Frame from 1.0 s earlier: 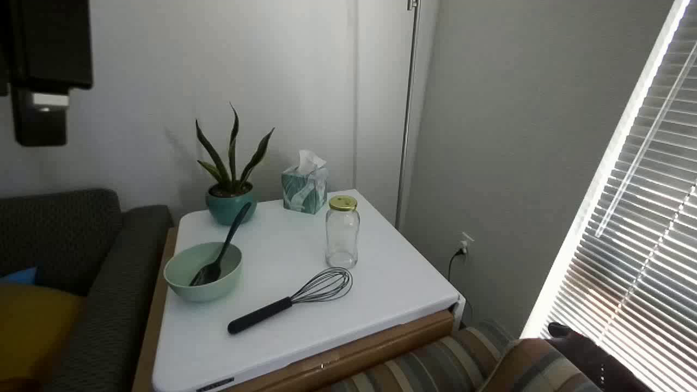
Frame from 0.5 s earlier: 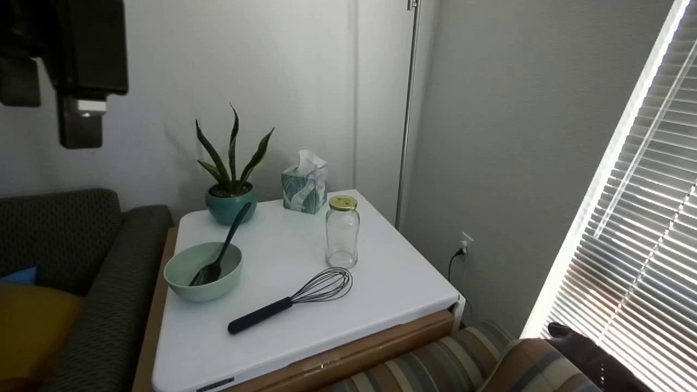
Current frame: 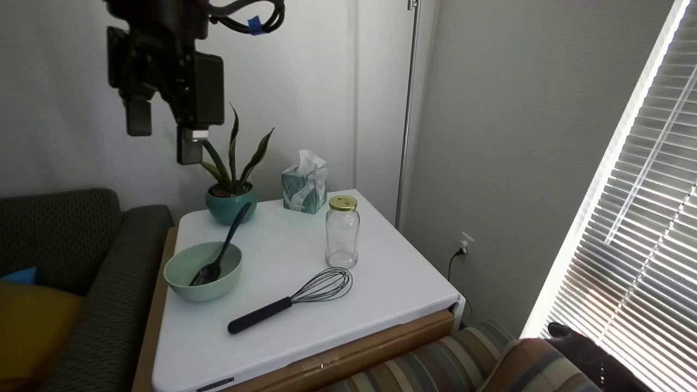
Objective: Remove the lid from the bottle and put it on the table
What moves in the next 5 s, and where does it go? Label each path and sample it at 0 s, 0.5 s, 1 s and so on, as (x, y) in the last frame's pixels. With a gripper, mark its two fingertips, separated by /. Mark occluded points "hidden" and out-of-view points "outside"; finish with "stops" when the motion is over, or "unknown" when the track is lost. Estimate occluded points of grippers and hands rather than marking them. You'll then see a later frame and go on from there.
gripper: (193, 160)/(145, 136) (239, 150)/(197, 128) (241, 146)/(198, 126) (302, 118)/(251, 117) (349, 121)/(304, 120) (373, 137)/(340, 131) (371, 157)/(347, 145) (385, 146)/(363, 133) (379, 170)/(363, 154) (362, 195)/(348, 177) (350, 213)/(338, 194)

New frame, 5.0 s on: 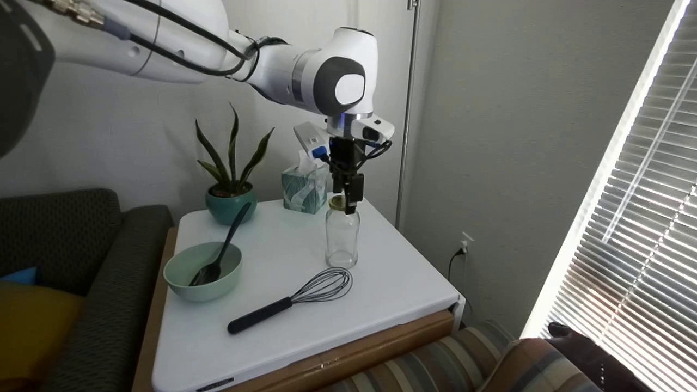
gold jar lid: (343, 203) (343, 203) (343, 203) (343, 203) (337, 197) (320, 212) (303, 226) (288, 240) (292, 248) stops
gripper: (350, 213)/(338, 194) (349, 212)/(336, 193) (347, 216)/(335, 198) (345, 215)/(335, 201) (340, 209)/(328, 196) (334, 197)/(321, 185) (302, 208)/(288, 196) (292, 251)/(278, 240) (296, 257)/(285, 245) (300, 255)/(290, 241) (300, 238)/(290, 223)

